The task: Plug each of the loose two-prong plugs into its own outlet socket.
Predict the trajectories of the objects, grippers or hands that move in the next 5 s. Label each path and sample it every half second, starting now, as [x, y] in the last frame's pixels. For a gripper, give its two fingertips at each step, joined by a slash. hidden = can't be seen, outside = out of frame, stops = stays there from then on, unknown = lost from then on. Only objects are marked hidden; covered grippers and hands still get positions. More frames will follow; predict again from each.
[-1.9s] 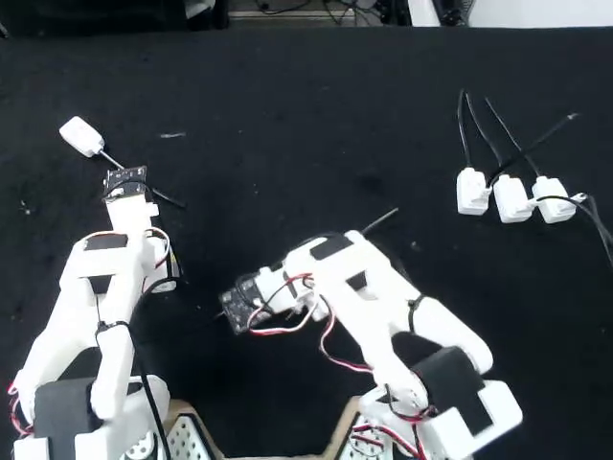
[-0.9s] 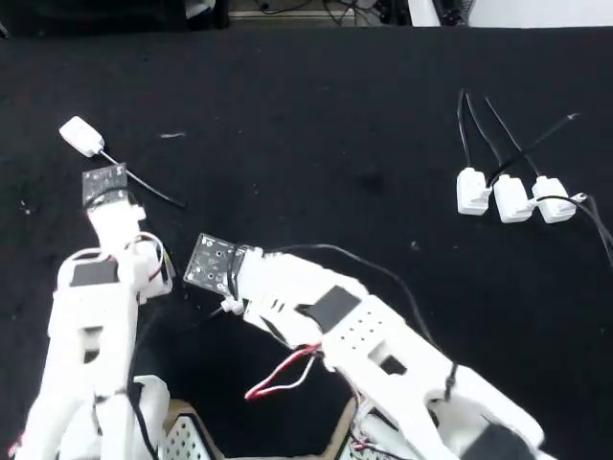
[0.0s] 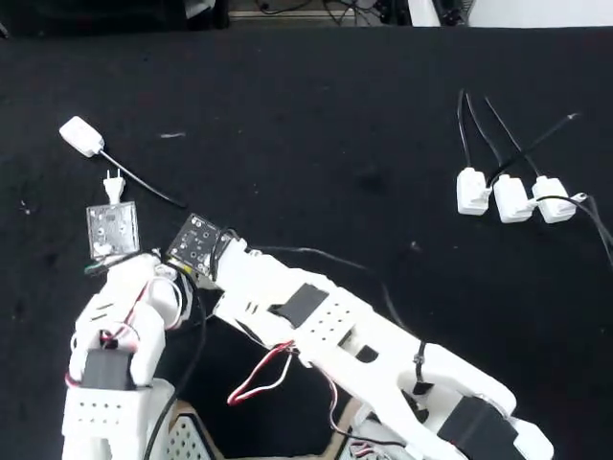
white two-prong plug with black cord: [201, 276] [203, 274] [205, 276] [204, 279] [205, 279] [206, 279] [241, 275] hidden hidden hidden hidden
left gripper: [182, 265]/[161, 264] [180, 254]/[155, 250] [182, 247]/[156, 248] [183, 250]/[159, 254] [184, 252]/[161, 255] [185, 253]/[162, 256] [168, 250]/[144, 256] [170, 264]/[147, 267] [144, 290]/[128, 290] [130, 308]/[118, 306] [130, 312]/[119, 310]
right gripper: [186, 281]/[193, 269] [189, 278]/[197, 267] [194, 282]/[203, 268] [193, 289]/[204, 269] [193, 290]/[204, 270] [194, 290]/[205, 270] [230, 283]/[239, 268] [249, 274]/[249, 260] [263, 274]/[259, 260] [271, 273]/[266, 259] [264, 277]/[259, 263]

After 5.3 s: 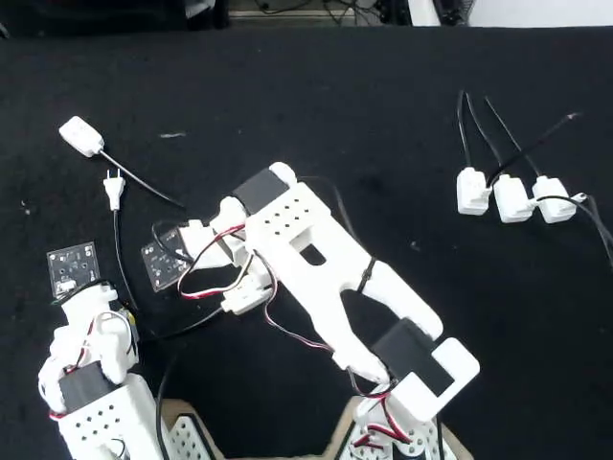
white outlet socket with black cord: [247, 292] [247, 292] [247, 292] [247, 292] [244, 294] [237, 297] stops
left gripper: [130, 312]/[119, 310] [130, 312]/[119, 310] [130, 312]/[119, 310] [130, 312]/[119, 310] [130, 312]/[119, 310] [129, 310]/[117, 309] [135, 307]/[123, 306] [151, 294]/[137, 292] [166, 263]/[148, 263] [188, 238]/[165, 239] [190, 231]/[165, 235]
right gripper: [253, 287]/[247, 273] [254, 286]/[248, 272] [261, 282]/[255, 268] [266, 273]/[261, 260] [271, 282]/[264, 268] [267, 281]/[261, 267] [289, 281]/[284, 268] [294, 280]/[293, 267] [250, 265]/[254, 252] [210, 268]/[217, 254] [198, 278]/[207, 264]

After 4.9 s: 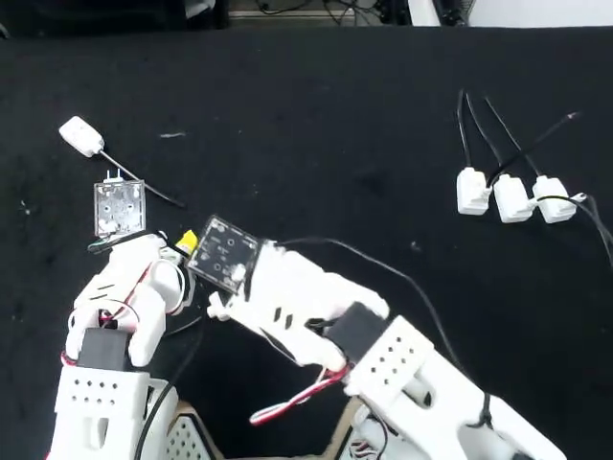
left gripper: [191, 231]/[165, 235] [189, 231]/[165, 235] [190, 237]/[168, 239] [177, 249]/[156, 249] [140, 318]/[128, 316] stops
right gripper: [198, 276]/[207, 263] [199, 287]/[209, 272] [194, 297]/[205, 282] [230, 290]/[239, 277] [239, 296]/[239, 283] stops

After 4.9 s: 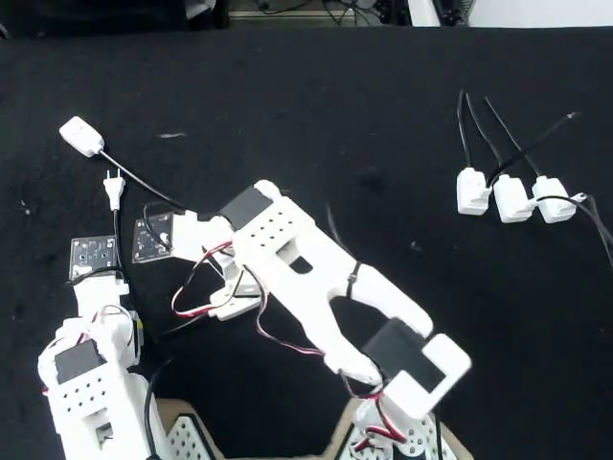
white outlet socket with black cord: [234, 298] [234, 298] [234, 298] [234, 298] [231, 294] [289, 259] [364, 216] [409, 199] [414, 192] hidden hidden
left gripper: [139, 322]/[127, 320] [137, 322]/[126, 321] [136, 323]/[125, 321] [93, 339]/[83, 343] [84, 343]/[75, 348] [87, 339]/[77, 344] [90, 334]/[80, 338] stops
right gripper: [239, 292]/[237, 279] [237, 296]/[234, 283] [235, 300]/[231, 287] [235, 304]/[232, 290] [231, 301]/[227, 287] [288, 264]/[292, 254] [360, 218]/[374, 213] [409, 201]/[423, 199] [414, 194]/[429, 192] [400, 157]/[420, 154] [386, 120]/[411, 116]

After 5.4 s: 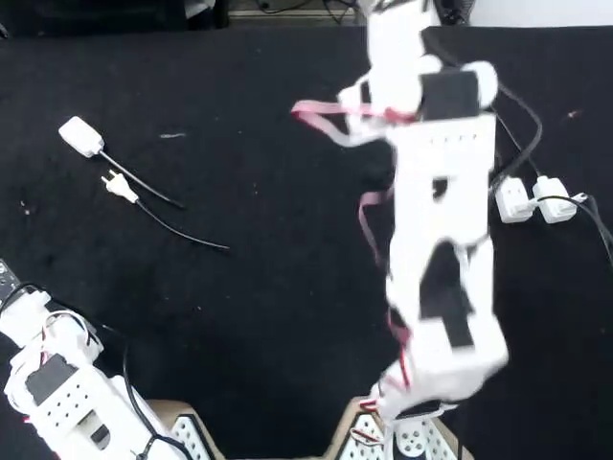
left gripper: [90, 333]/[80, 337] [87, 311]/[75, 315] [65, 258]/[52, 264] [59, 199]/[45, 208] [71, 143]/[57, 156] [86, 117]/[66, 146] [98, 102]/[73, 145] [87, 116]/[65, 149] [79, 128]/[59, 145] [109, 143]/[88, 151] [160, 217]/[147, 205]
right gripper: [375, 91]/[403, 86] [272, 214]/[292, 199] [236, 269]/[253, 253] [236, 272]/[253, 255] [241, 275]/[259, 257] [242, 275]/[260, 256] [241, 273]/[260, 255] [241, 273]/[260, 255] [241, 273]/[260, 255] [251, 265]/[271, 248] [274, 245]/[298, 231]

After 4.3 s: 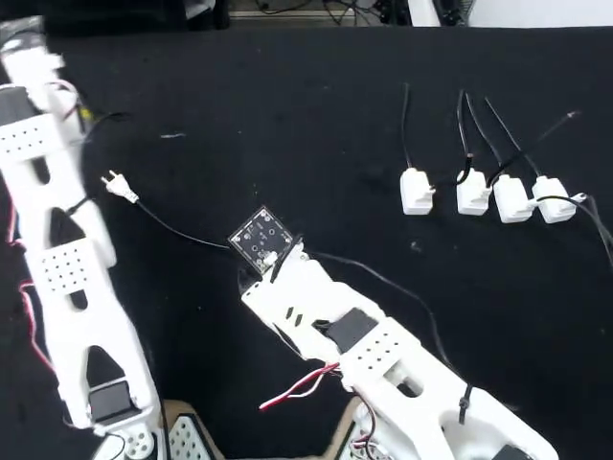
white outlet socket with black cord: hidden hidden [172, 253] [173, 287] [149, 293] [163, 283] [176, 272] [190, 262] [196, 280] [198, 293] [197, 295]
left gripper: [88, 114]/[65, 129] [139, 187]/[124, 184] [191, 261]/[182, 238] [193, 288]/[182, 269] [164, 269]/[141, 269] [164, 260]/[142, 262] [164, 250]/[144, 254] [164, 241]/[146, 246] [204, 251]/[186, 258] [208, 240]/[188, 247] [160, 198]/[141, 210]
right gripper: [241, 273]/[260, 255] [265, 253]/[287, 238] [288, 233]/[315, 221] stops

